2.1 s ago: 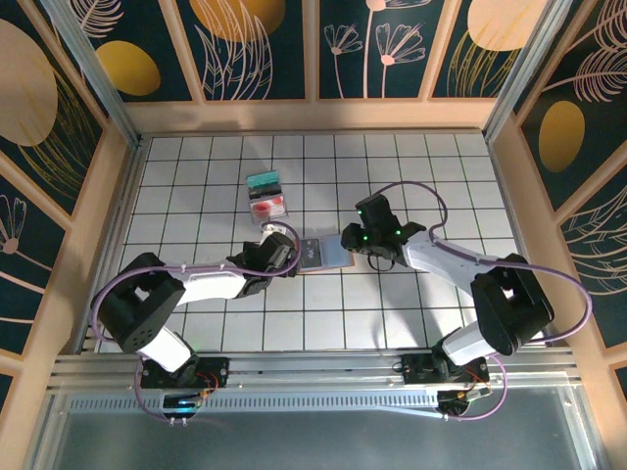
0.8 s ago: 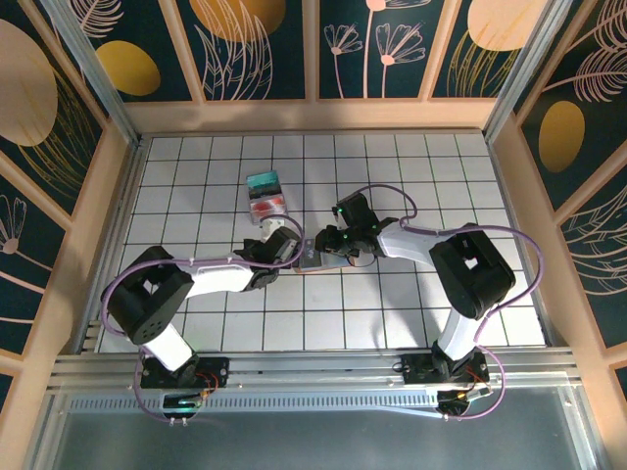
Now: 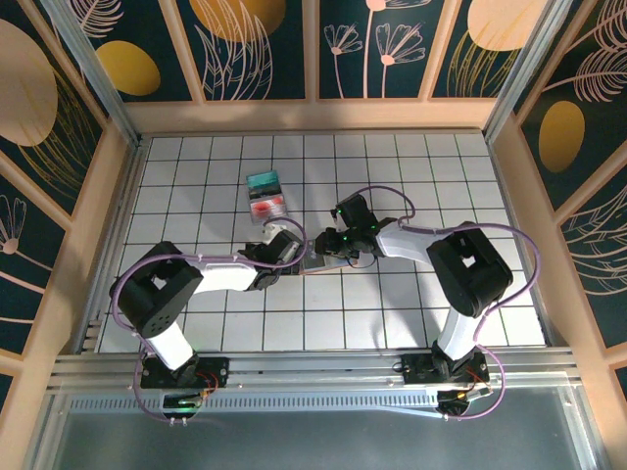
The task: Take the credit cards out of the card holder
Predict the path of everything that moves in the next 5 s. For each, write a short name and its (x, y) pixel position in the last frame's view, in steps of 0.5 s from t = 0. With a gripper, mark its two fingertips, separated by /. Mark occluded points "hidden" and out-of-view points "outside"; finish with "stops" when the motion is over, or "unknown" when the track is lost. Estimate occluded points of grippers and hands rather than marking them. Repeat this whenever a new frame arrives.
black credit card: (313, 254) (313, 254) (313, 254) (312, 253) (312, 253) (311, 253) (311, 253) (311, 252) (316, 251) (321, 249) (326, 248)
robot's right gripper: (316, 247)/(324, 248) (315, 247)/(323, 248) (316, 249)/(323, 250) (315, 246)/(321, 247) (316, 247)/(321, 248) (316, 248)/(321, 249) (316, 247)/(319, 248) (317, 249)/(318, 249) (322, 246)/(323, 246) (320, 246)/(322, 246) (329, 245)/(329, 245)

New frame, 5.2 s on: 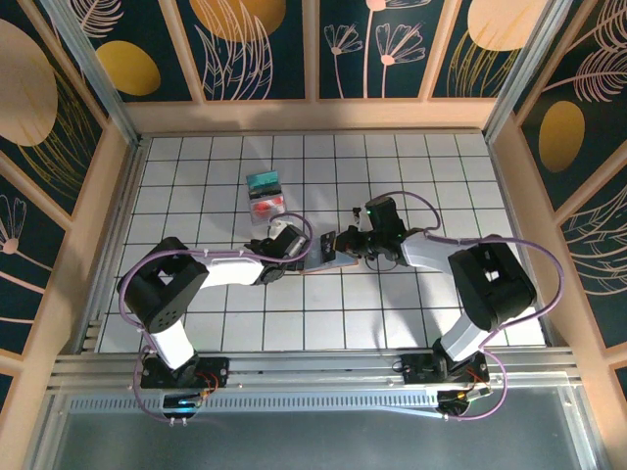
black credit card: (328, 247) (335, 229) (342, 211) (334, 205) (331, 204) (308, 185) (281, 162) (269, 176) (267, 183) stops
robot's left gripper: (264, 245)/(297, 248) (270, 230)/(305, 231) (289, 202)/(316, 200) (315, 204)/(332, 206) (327, 202)/(331, 202) (317, 193)/(317, 193) (277, 163)/(277, 163) (261, 181)/(261, 181) stops
robot's right gripper: (334, 243)/(334, 243) (345, 226)/(345, 226) (352, 207)/(352, 207) (343, 205)/(343, 205) (340, 204)/(340, 204) (341, 208)/(346, 208) (358, 201)/(375, 204) (365, 200)/(392, 206) stops

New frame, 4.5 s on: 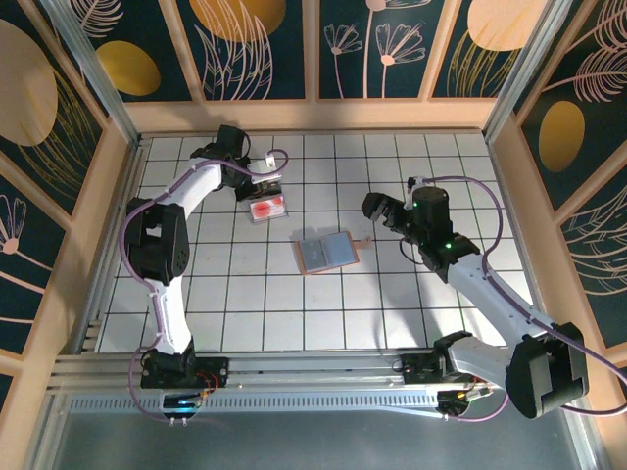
robot's left gripper: (261, 185)/(261, 185) (261, 185)/(261, 185) (259, 178)/(262, 185) (254, 166)/(260, 176) (225, 159)/(256, 176) (200, 183)/(235, 178) (200, 189)/(233, 179) (201, 188)/(233, 178) (215, 195)/(249, 189) (238, 214)/(273, 213) (253, 236)/(287, 241)
robot's right gripper: (368, 197)/(396, 206) (368, 197)/(396, 206) (367, 198)/(395, 207) (341, 208)/(364, 209) (313, 247)/(331, 242) (305, 255)/(325, 247) (304, 259)/(326, 251) (307, 258)/(320, 253) (309, 257)/(318, 254) (314, 248)/(326, 245) (331, 248)/(343, 246)

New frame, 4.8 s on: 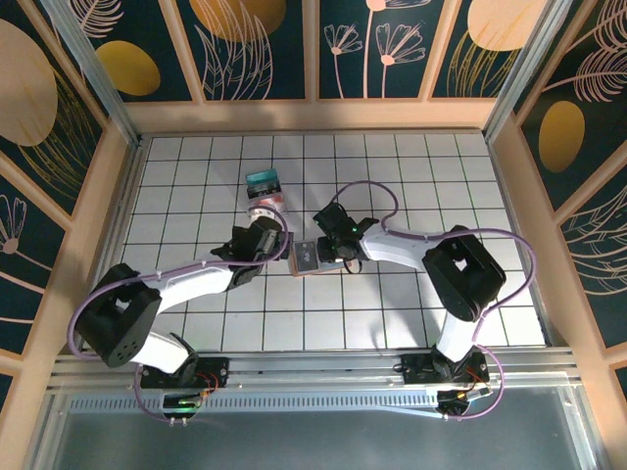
robot's left gripper: (249, 229)/(284, 231) (257, 241)/(290, 247) (256, 241)/(290, 242) (232, 235)/(265, 226) (231, 238)/(264, 227) (231, 239)/(263, 229) (232, 235)/(266, 227) (234, 232)/(267, 226) (260, 228)/(295, 229) (274, 234)/(307, 237) (271, 236)/(305, 238)
robot's right gripper: (324, 249)/(336, 247) (342, 248)/(354, 247) (335, 244)/(346, 243) (300, 256)/(310, 253) (295, 261)/(313, 255) (300, 261)/(312, 257) (308, 255)/(319, 252) (320, 248)/(332, 245) (338, 249)/(350, 247) (350, 246)/(359, 246) (356, 230)/(366, 231)

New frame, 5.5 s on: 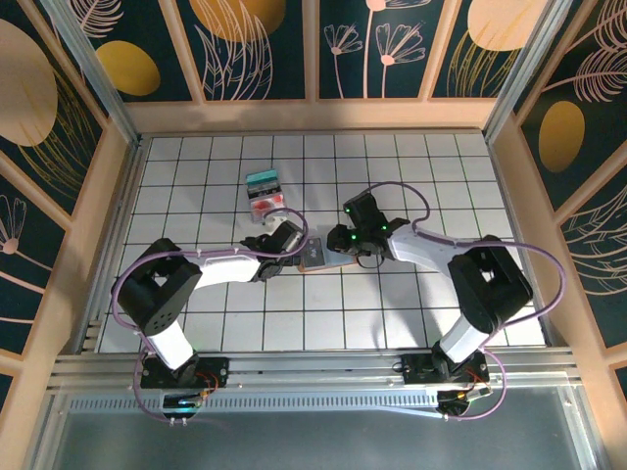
black credit card: (312, 253) (313, 253) (313, 252) (311, 252) (309, 251) (308, 251) (311, 250) (316, 249) (325, 245) (333, 234) (332, 223)
robot's left gripper: (259, 242)/(292, 242) (262, 245)/(295, 246) (263, 246)/(296, 247) (263, 246)/(296, 248) (263, 246)/(296, 247) (263, 245)/(296, 247) (263, 245)/(296, 246) (263, 245)/(295, 246) (262, 245)/(295, 247) (263, 235)/(297, 234) (274, 218)/(301, 211)
robot's right gripper: (329, 240)/(337, 241) (319, 246)/(327, 246) (317, 248)/(323, 249) (316, 247)/(321, 248) (315, 245)/(317, 246) (312, 244)/(314, 245) (319, 244)/(321, 244) (324, 243)/(324, 243) (332, 240)/(332, 240) (340, 230)/(340, 230) (340, 220)/(340, 220)

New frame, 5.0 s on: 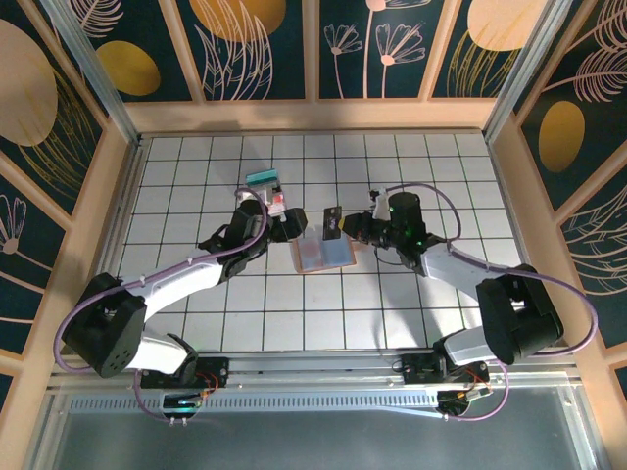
black credit card: (332, 223) (323, 211) (319, 209) (316, 206) (287, 180) (268, 178) (265, 185) stops
robot's left gripper: (274, 218)/(301, 210) (301, 211)/(319, 207) (314, 206)/(320, 205) (315, 203)/(315, 203) (282, 177)/(282, 177) (265, 174)/(265, 174) (264, 182)/(264, 182) (263, 183)/(263, 183) (263, 181)/(264, 186) (261, 182)/(263, 188) (254, 159)/(259, 168)
robot's right gripper: (340, 220)/(340, 220) (334, 209)/(334, 209) (330, 207)/(330, 207) (330, 211)/(333, 212) (346, 203)/(361, 206) (358, 202)/(386, 208) (363, 198)/(392, 206) (363, 199)/(393, 207) (363, 199)/(393, 208) (361, 200)/(391, 209) (355, 205)/(385, 213)

